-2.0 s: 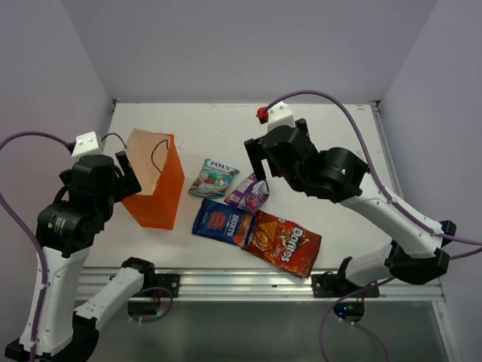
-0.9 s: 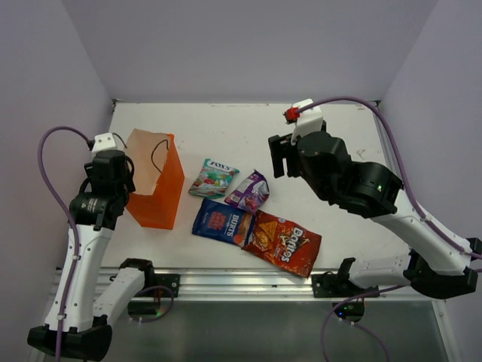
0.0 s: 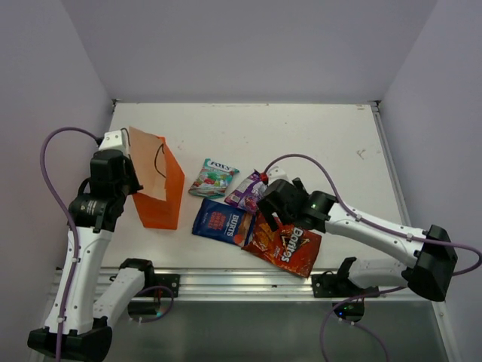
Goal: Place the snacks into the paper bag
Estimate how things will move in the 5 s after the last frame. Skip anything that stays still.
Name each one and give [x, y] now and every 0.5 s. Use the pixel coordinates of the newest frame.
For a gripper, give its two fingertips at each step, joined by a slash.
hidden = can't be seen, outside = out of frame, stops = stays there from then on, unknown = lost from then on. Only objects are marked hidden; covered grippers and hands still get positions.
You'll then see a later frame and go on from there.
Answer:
orange paper bag: [156, 179] [159, 179] [165, 179] [166, 180] [168, 181] stops
red Doritos bag: [282, 243] [281, 244] [273, 242] [255, 205] [211, 122] [156, 86] [147, 113] [160, 147] [165, 169] [165, 182] [165, 182]
robot's left gripper: [132, 177]/[132, 177] [136, 178]/[136, 178] [141, 180]/[141, 180] [145, 181]/[145, 181] [147, 181]/[147, 181] [148, 183]/[148, 183] stops
robot's right gripper: [273, 219]/[297, 204] [252, 228]/[273, 214] [258, 226]/[260, 225] [240, 160]/[243, 158] [202, 104]/[204, 103] [159, 52]/[162, 51] [148, 109]/[149, 108] [154, 121]/[156, 120] [151, 156]/[152, 155] [150, 148]/[174, 123] [227, 236]/[243, 215]

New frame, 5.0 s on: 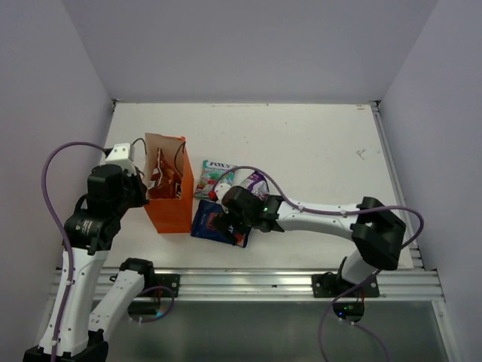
blue Burts crisp bag: [221, 223] [221, 223] [216, 223] [216, 225] [217, 224] [219, 223] [231, 201] [208, 115] [167, 133] [162, 158] hidden
robot's right gripper: [227, 236]/[243, 215] [209, 230]/[226, 210] [202, 226]/[209, 216] [200, 232]/[214, 214] [204, 236]/[219, 215] [210, 227]/[212, 224] [231, 206]/[233, 204] [181, 85]/[183, 83] [136, 125]/[137, 124] [150, 162]/[151, 161] [147, 172]/[163, 158]

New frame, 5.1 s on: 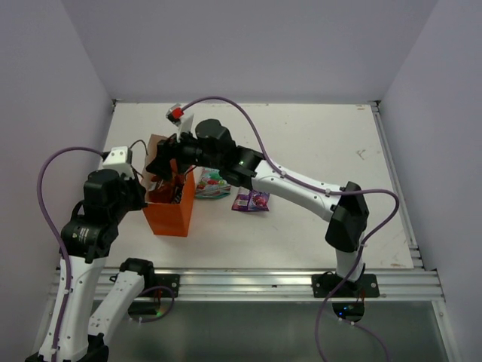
purple candy bag: [252, 192] [252, 192] [252, 192] [249, 182] [224, 133] [163, 129] [150, 153] [162, 172] [170, 185] stops
robot's right gripper: [148, 168]/[164, 154] [220, 140]/[245, 132] [247, 189]/[270, 183] [256, 187]/[256, 187] [230, 100]/[231, 100] [159, 143]/[160, 143] [143, 149]/[143, 149] [163, 171]/[163, 170] [162, 191]/[179, 173] [216, 108]/[246, 88] [221, 182]/[243, 171]

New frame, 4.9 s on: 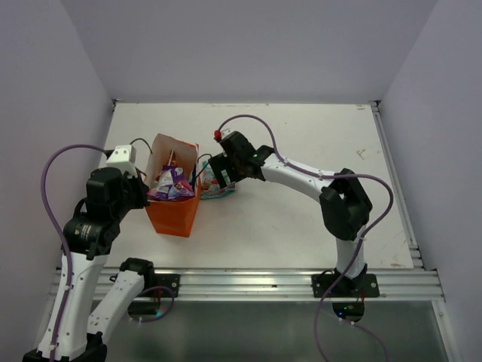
orange paper bag: [172, 186] [172, 186] [172, 186] [172, 186] [172, 186] [172, 188] [172, 189] [172, 189] [172, 189] [177, 188] [187, 185]
blue Burts crisp bag: [184, 192] [184, 192] [184, 192] [184, 192] [184, 192] hidden hidden [184, 196] [184, 196] [188, 196] [197, 195]
purple candy bag: [171, 185] [171, 185] [171, 185] [171, 185] [171, 185] [169, 189] [169, 190] [169, 190] [169, 190] [174, 189] [184, 188]
teal Fox's candy bag: [218, 180] [218, 180] [221, 169] [208, 149] [167, 147] [168, 177] [170, 177] [170, 171] [170, 172] [175, 173] [186, 173]
robot's left gripper: [148, 187]/[148, 187] [147, 187]/[147, 187] [147, 187]/[147, 187] [147, 187]/[147, 187] [147, 187]/[147, 187] [146, 188]/[146, 188] [147, 189]/[147, 189] [147, 188]/[147, 188] [148, 188]/[148, 188] [149, 188]/[149, 188] [166, 186]/[166, 186]
robot's right gripper: [221, 182]/[243, 170] [216, 174]/[238, 165] [226, 178]/[227, 178] [212, 105]/[213, 105] [177, 155]/[178, 155] [178, 173]/[178, 173] [167, 173]/[188, 154] [199, 142]/[224, 127] [191, 179]/[206, 171] [192, 184]/[194, 183] [208, 180]/[208, 180]

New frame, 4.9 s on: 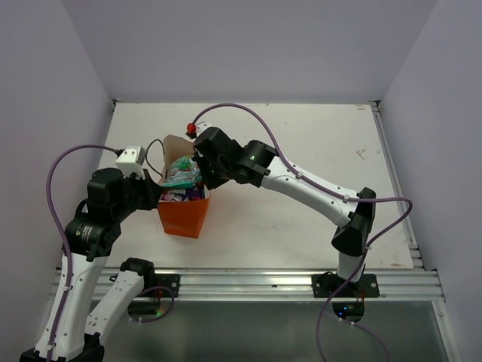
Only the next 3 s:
orange paper bag: [185, 186] [202, 180] [227, 174] [239, 176] [244, 176] stops
blue Burts crisp bag: [194, 195] [213, 190] [241, 181] [253, 182] [257, 180] stops
purple candy bag: [182, 189] [199, 184] hidden hidden hidden hidden hidden
teal Fox's candy bag: [184, 173] [200, 170] [228, 165] [240, 168] [245, 171] stops
robot's left gripper: [163, 187]/[163, 187] [176, 179]/[176, 179] [196, 172]/[196, 172] [214, 175]/[214, 175] [216, 171]/[227, 173] [206, 118]/[226, 121] [138, 132]/[158, 130]
robot's right gripper: [205, 180]/[205, 180] [225, 174]/[225, 174] [258, 167]/[258, 167] [269, 166]/[269, 166] [251, 167]/[278, 157] [261, 126]/[294, 117] [335, 136]/[367, 138]

